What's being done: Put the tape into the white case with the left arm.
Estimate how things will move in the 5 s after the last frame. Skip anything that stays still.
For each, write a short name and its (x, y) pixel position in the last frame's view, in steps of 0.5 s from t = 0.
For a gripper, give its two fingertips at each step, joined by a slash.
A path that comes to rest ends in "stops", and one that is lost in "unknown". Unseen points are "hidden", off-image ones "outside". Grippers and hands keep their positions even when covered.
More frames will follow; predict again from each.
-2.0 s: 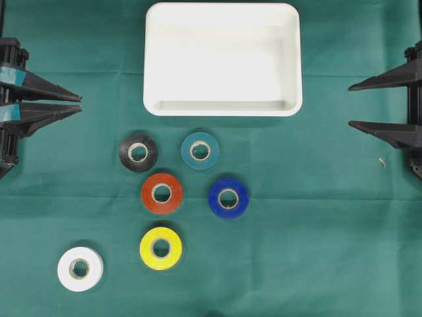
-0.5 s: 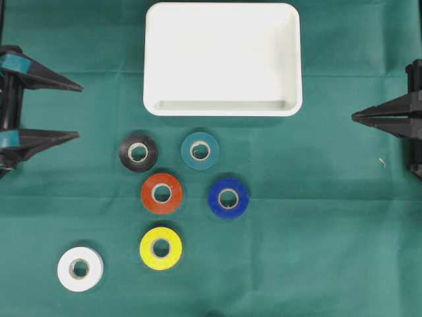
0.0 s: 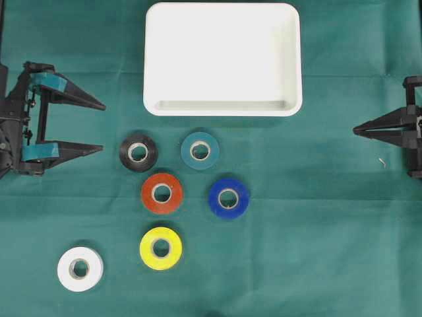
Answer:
black tape roll: (138, 153) (138, 153) (138, 153) (138, 153) (138, 153) (138, 153) (138, 153) (139, 153) (136, 151) (129, 148) (146, 135)
robot's left gripper: (103, 101)/(98, 153) (117, 112)/(114, 160) (129, 114)/(126, 162) (129, 113)/(126, 162) (133, 114)/(133, 158) (137, 115)/(139, 157) (138, 119)/(140, 159) (142, 130)/(143, 149) (140, 135)/(140, 144) (130, 128)/(130, 139) (145, 120)/(145, 130)

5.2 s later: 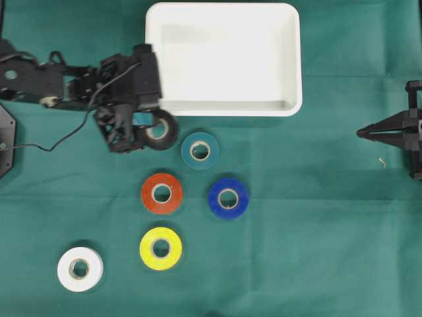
black tape roll: (158, 129) (189, 111) (221, 94) (248, 80) (255, 82) stops
robot's left gripper: (159, 111)/(160, 121) (199, 72)/(201, 82) (233, 60)/(235, 70) (249, 61)/(251, 70) (252, 48)/(259, 87) (249, 53)/(255, 94) (209, 62)/(213, 106) (177, 80)/(178, 126) (137, 87)/(137, 134) (122, 106)/(117, 153) (122, 106)/(117, 153)

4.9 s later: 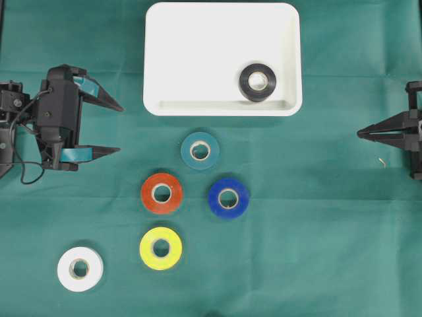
teal tape roll: (200, 151) (200, 151) (200, 151) (200, 151) (200, 151) (200, 151) (199, 151) (197, 151) (189, 150) (191, 123) hidden
robot's left gripper: (122, 106)/(117, 153) (139, 112)/(134, 157) (171, 131)/(165, 175) (194, 140)/(187, 183) (203, 146)/(196, 187) (207, 147)/(200, 188) (204, 163)/(202, 172) (202, 162)/(200, 172) (190, 159)/(187, 170) (194, 135)/(193, 146) (205, 99)/(204, 109)

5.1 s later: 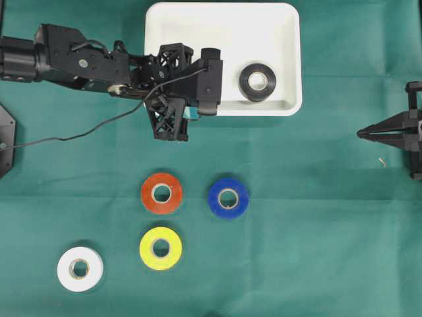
robot's left gripper: (206, 100)/(205, 110) (209, 99)/(208, 109) (215, 85)/(213, 120) (214, 88)/(212, 123) (181, 91)/(178, 127) (150, 108)/(144, 145) (124, 109)/(118, 146) (112, 112)/(106, 148) (113, 124)/(105, 161) (113, 141)/(102, 176) (114, 143)/(102, 178)

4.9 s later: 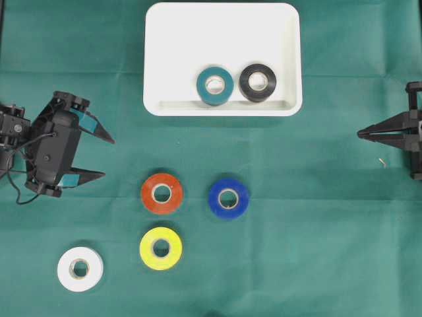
yellow tape roll: (161, 248) (161, 248) (161, 248) (161, 248) (161, 248) (161, 248) (161, 248) (163, 245) (160, 244) (157, 244) (164, 191)
robot's left gripper: (113, 141)/(101, 176) (134, 167)/(119, 201) (161, 201)/(143, 233) (180, 220)/(161, 250) (181, 221)/(162, 250) (183, 222)/(165, 250) (185, 223)/(167, 250) (178, 232)/(172, 242) (178, 235)/(171, 245) (170, 229)/(163, 240) (176, 180)/(171, 192)

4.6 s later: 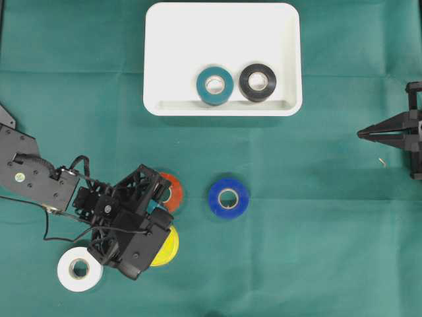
yellow tape roll: (156, 244) (165, 182) (173, 120) (176, 93) (179, 66) (181, 51) (183, 53) stops
robot's left gripper: (170, 227)/(163, 238) (177, 170)/(172, 182) (178, 96)/(177, 108) (178, 55)/(178, 67) (182, 32)/(183, 43) (182, 28)/(184, 40) (182, 16)/(185, 51) (176, 18)/(179, 54) (167, 65)/(164, 103) (156, 102)/(150, 139) (147, 105)/(140, 143)

